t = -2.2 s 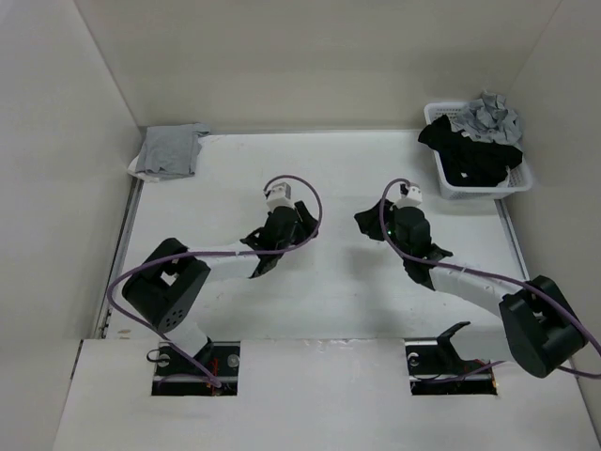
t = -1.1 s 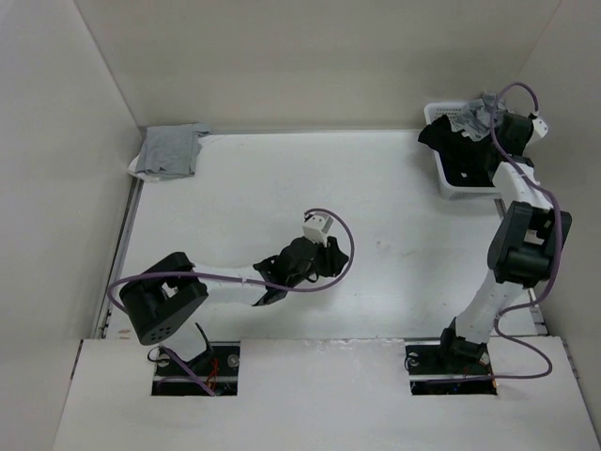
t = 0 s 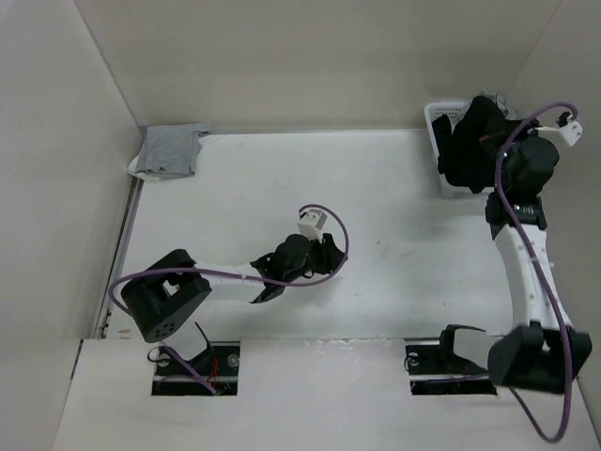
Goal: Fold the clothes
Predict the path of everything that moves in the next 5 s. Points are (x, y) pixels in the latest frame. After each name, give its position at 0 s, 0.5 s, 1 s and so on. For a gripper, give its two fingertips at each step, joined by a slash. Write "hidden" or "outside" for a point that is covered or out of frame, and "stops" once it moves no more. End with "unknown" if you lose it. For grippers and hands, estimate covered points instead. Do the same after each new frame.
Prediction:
black tank top: (472, 146) (365, 210) (323, 236) (304, 247) (305, 247) (307, 245) (312, 235) (302, 236) (324, 238) (340, 241) (340, 241)
robot's left gripper: (337, 253)/(346, 255) (281, 223)/(289, 221) (245, 230)/(253, 226) (258, 257)/(270, 253) (269, 238)/(282, 234) (278, 225)/(280, 225) (251, 191)/(253, 190) (193, 154)/(195, 154) (305, 125)/(309, 125) (287, 193)/(300, 192) (289, 251)/(302, 249)
robot's right gripper: (492, 115)/(492, 115) (393, 143)/(393, 143) (349, 188)/(355, 192) (331, 244)/(338, 245) (332, 251)/(338, 252) (337, 249)/(337, 249) (363, 202)/(363, 202) (372, 207)/(372, 207) (374, 173)/(374, 173) (368, 190)/(368, 190) (369, 233)/(378, 236)

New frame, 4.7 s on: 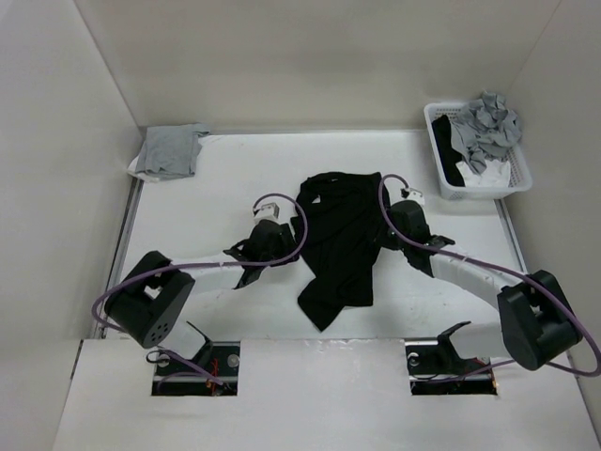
black tank top: (340, 241) (340, 241) (327, 233) (312, 237) (293, 229) (295, 237) (299, 234) stops
robot's left gripper: (286, 252)/(299, 250) (306, 243)/(308, 243) (290, 209)/(291, 208) (276, 208)/(277, 207) (218, 178)/(220, 177) (235, 165)/(238, 164) (256, 160)/(265, 155) (235, 235)/(241, 231) (226, 261)/(232, 254) (232, 260)/(235, 257) (230, 243)/(232, 241)
robot's right gripper: (369, 231)/(378, 234) (373, 237)/(376, 238) (373, 235)/(380, 237) (364, 226)/(364, 226) (386, 199)/(386, 199) (370, 196)/(370, 196) (370, 191)/(376, 194) (358, 223)/(358, 223) (356, 230)/(356, 230) (354, 233)/(354, 233) (358, 239)/(365, 241)

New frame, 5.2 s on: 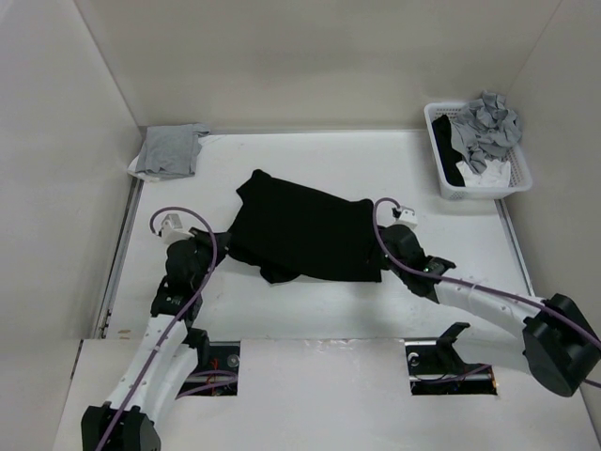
black tank top: (299, 230) (300, 231) (300, 231) (296, 230) (301, 211) (300, 206) (296, 187) (306, 117) (304, 140) (298, 220) (297, 216)
robot's left gripper: (227, 234)/(228, 233) (229, 233)/(230, 231) (235, 233)/(236, 232) (235, 230)/(236, 229) (162, 140)/(163, 140) (105, 118)/(106, 118) (195, 94)/(196, 93) (171, 46)/(172, 44) (196, 180)/(197, 178) (207, 253)/(208, 252) (233, 165)/(234, 163)
robot's right gripper: (361, 249)/(369, 251) (366, 274)/(372, 276) (367, 280)/(371, 282) (372, 274)/(372, 274) (471, 159)/(471, 159) (468, 116)/(468, 116) (403, 57)/(403, 57) (438, 10)/(438, 10) (394, 204)/(394, 204) (371, 311)/(371, 311) (374, 185)/(374, 185)

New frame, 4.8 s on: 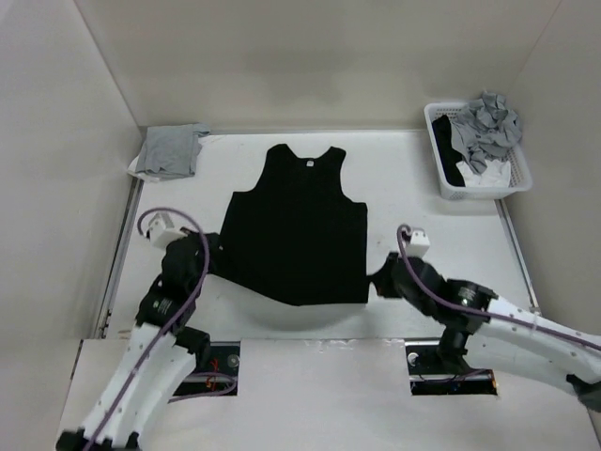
black tank top: (296, 233) (300, 185) (302, 184) (303, 183) (303, 183) (303, 183) (303, 184) (300, 207) (296, 265) (300, 248) (304, 231)
robot's left gripper: (214, 235)/(216, 234) (237, 122)/(239, 120) (222, 198)/(228, 191) (228, 221)/(234, 211) (226, 212)/(230, 203) (228, 212)/(229, 210) (227, 212)/(228, 210) (202, 180)/(203, 179) (197, 188)/(198, 187) (226, 174)/(227, 173) (219, 207)/(219, 205)
robot's right gripper: (371, 276)/(371, 276) (373, 138)/(373, 138) (371, 183)/(371, 183) (365, 218)/(368, 220) (366, 226)/(372, 229) (365, 221)/(372, 226) (366, 221)/(366, 221) (385, 202)/(385, 202) (389, 203)/(389, 203) (370, 173)/(370, 173) (381, 209)/(381, 209)

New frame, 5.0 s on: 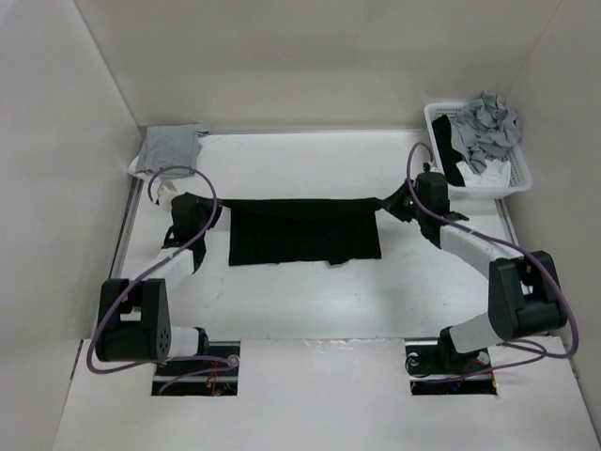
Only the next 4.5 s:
black tank top: (304, 230) (305, 237) (307, 242) (307, 241) (330, 237) (330, 240) stops
robot's left gripper: (218, 201)/(219, 199) (217, 225)/(217, 224) (213, 247)/(216, 242) (237, 238)/(241, 234) (268, 231)/(272, 228) (250, 219)/(254, 216) (261, 226)/(266, 223) (301, 230)/(306, 227) (283, 222)/(287, 219) (273, 223)/(283, 220)
robot's right gripper: (380, 202)/(380, 202) (385, 237)/(385, 237) (383, 246)/(392, 253) (375, 240)/(375, 240) (392, 200)/(392, 200) (306, 231)/(306, 231) (302, 231)/(303, 230) (334, 248)/(334, 248) (343, 259)/(343, 259) (363, 203)/(369, 205)

